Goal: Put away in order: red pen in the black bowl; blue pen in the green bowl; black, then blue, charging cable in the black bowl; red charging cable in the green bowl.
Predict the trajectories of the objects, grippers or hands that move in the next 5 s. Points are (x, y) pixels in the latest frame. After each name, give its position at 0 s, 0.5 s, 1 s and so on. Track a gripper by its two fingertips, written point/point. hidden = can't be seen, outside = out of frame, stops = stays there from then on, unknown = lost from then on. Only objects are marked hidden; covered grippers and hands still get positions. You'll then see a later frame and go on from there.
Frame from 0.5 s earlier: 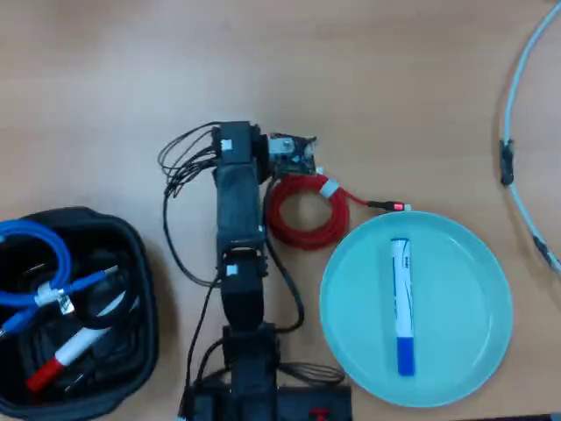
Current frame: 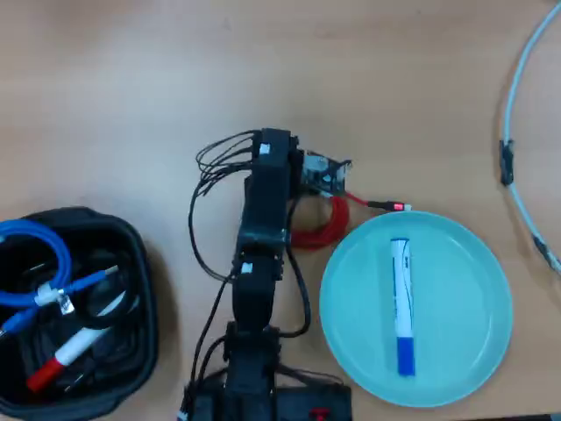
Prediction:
coiled red charging cable: (312, 210) (312, 209) (312, 208) (312, 208) (316, 208) (301, 205) (266, 211) (266, 228) (284, 238) (304, 259) (324, 280)
black robot gripper: (262, 175)/(280, 179) (259, 181)/(279, 184) (256, 187)/(278, 189) (263, 193)/(278, 195) (274, 196)/(284, 198) (265, 192)/(275, 193) (243, 195)/(254, 195) (255, 210)/(266, 212) (278, 228)/(288, 232) (301, 246)/(309, 252) (324, 264)/(331, 273)

